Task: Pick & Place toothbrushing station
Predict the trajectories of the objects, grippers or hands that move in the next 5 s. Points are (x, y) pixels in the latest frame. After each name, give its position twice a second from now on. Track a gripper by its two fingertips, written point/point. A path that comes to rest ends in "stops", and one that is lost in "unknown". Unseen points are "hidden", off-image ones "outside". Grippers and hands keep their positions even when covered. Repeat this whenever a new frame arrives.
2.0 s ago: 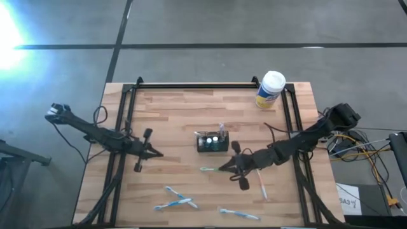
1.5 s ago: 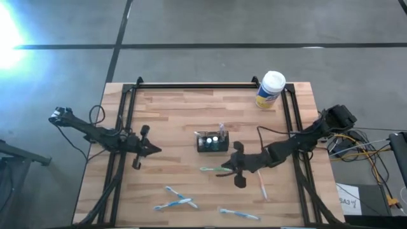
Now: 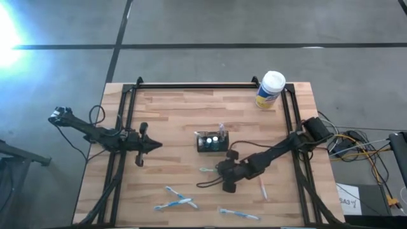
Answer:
green toothbrush: (219, 170) (216, 174) (213, 164) (214, 159) (214, 154) (216, 150) (216, 149) (216, 150) (216, 153) (221, 145) (227, 138)
robot's left gripper: (163, 146)/(163, 147) (163, 145)/(163, 146) (164, 145)/(163, 146) (171, 145)/(170, 152) (193, 145)/(193, 152) (210, 140)/(212, 149) (213, 144)/(215, 153) (215, 148)/(215, 149) (214, 152)/(214, 153) (219, 146)/(219, 146) (229, 136)/(229, 137)
robot's right gripper: (220, 173)/(220, 169) (216, 173)/(216, 172) (213, 165)/(213, 165) (216, 157)/(216, 157) (215, 156)/(215, 156) (215, 149)/(215, 149) (215, 149)/(215, 149) (215, 149)/(215, 149) (219, 154)/(219, 153) (236, 158)/(236, 157) (236, 159)/(236, 159)

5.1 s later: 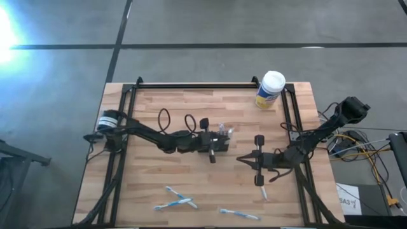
green toothbrush: (228, 136) (227, 138) (225, 140) (225, 141) (225, 142) (226, 143) (225, 146) (225, 149) (225, 151) (226, 148) (226, 147)
robot's left gripper: (229, 136)/(229, 137) (231, 133)/(232, 133) (227, 139)/(227, 139) (227, 136)/(227, 136) (227, 135)/(227, 135) (228, 139)/(228, 140) (226, 145)/(227, 146) (226, 149)/(227, 149) (227, 148)/(227, 149) (227, 145)/(228, 145) (228, 144)/(228, 145)
robot's right gripper: (236, 159)/(236, 159) (237, 159)/(237, 159) (237, 159)/(237, 159) (237, 159)/(237, 159) (237, 159)/(237, 159) (237, 154)/(237, 154) (236, 153)/(238, 147) (234, 154)/(235, 143) (230, 155)/(229, 144) (229, 152)/(228, 144) (226, 147)/(226, 146)

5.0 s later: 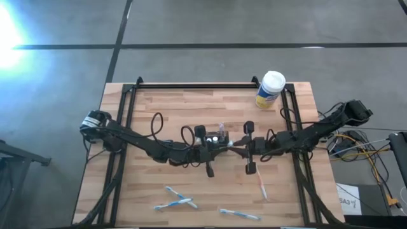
green toothbrush: (226, 147) (225, 147) (225, 144) (224, 137) (221, 137) (220, 139) stops
robot's left gripper: (228, 144)/(228, 145) (225, 142)/(226, 149) (203, 145)/(203, 151) (176, 142)/(176, 142) (169, 140)/(169, 141) (169, 141)/(170, 142) (169, 141)/(169, 142) (166, 150)/(166, 150) stops
robot's right gripper: (226, 147)/(226, 146) (226, 148)/(226, 147) (225, 143)/(225, 143) (223, 135)/(223, 134) (218, 137)/(218, 137) (217, 140)/(218, 137) (221, 142)/(223, 135) (238, 155)/(239, 148) (257, 160)/(258, 157) (262, 174)/(262, 173) (235, 178)/(236, 177)

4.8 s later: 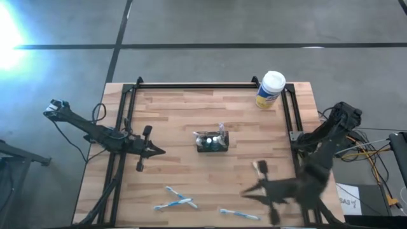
orange and white toothbrush: (261, 182) (261, 182) hidden hidden (262, 181) (265, 178) (258, 167) (245, 151) (234, 138) (228, 139) (224, 140)
robot's right gripper: (242, 196)/(242, 194) (257, 173)/(257, 172) (257, 177)/(259, 175) (258, 176)/(264, 170) (256, 178)/(262, 172) (258, 176)/(260, 173) (250, 168)/(251, 168) (237, 146)/(237, 146) (232, 133)/(232, 132) (225, 135)/(226, 135) (221, 139)/(221, 138)

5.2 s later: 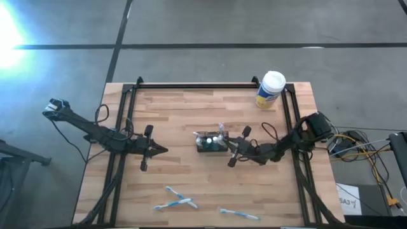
robot's left gripper: (168, 150)/(168, 150) (168, 150)/(168, 150) (168, 149)/(168, 150) (168, 149)/(168, 150) (168, 150)/(168, 151) (168, 173)/(167, 173) (171, 164)/(171, 165) (162, 150)/(161, 151) (163, 151)/(163, 152) stops
robot's right gripper: (221, 138)/(222, 138) (222, 137)/(222, 137) (222, 141)/(224, 138) (224, 139)/(228, 134) (232, 137)/(237, 131) (228, 172)/(229, 165) (203, 187)/(202, 181) (189, 199)/(186, 192) (194, 200)/(192, 194) (192, 194)/(192, 194) (199, 181)/(199, 181)

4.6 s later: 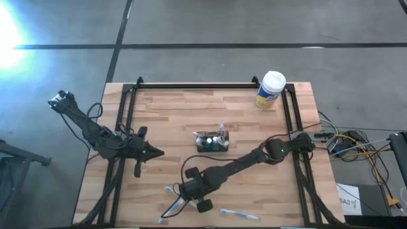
blue and white toothbrush: (175, 207) (181, 202) (187, 197) (188, 197) (188, 197) (188, 194) (183, 186) (198, 173) (210, 163) (212, 159) (211, 156)
robot's left gripper: (164, 153)/(164, 153) (164, 153)/(164, 153) (164, 153)/(164, 154) (164, 154)/(164, 154) (165, 156)/(165, 157) (165, 156)/(165, 157) (165, 156)/(165, 157) (165, 157)/(165, 158) (174, 156)/(174, 157) (185, 152)/(185, 154) (201, 145)/(200, 156)
robot's right gripper: (192, 194)/(192, 193) (200, 181)/(200, 181) (206, 176)/(205, 173) (198, 188)/(193, 180) (197, 190)/(192, 182) (195, 187)/(192, 182) (192, 181)/(192, 180) (199, 177)/(199, 176) (211, 163)/(211, 163) (212, 161)/(212, 160) (211, 158)/(211, 157)

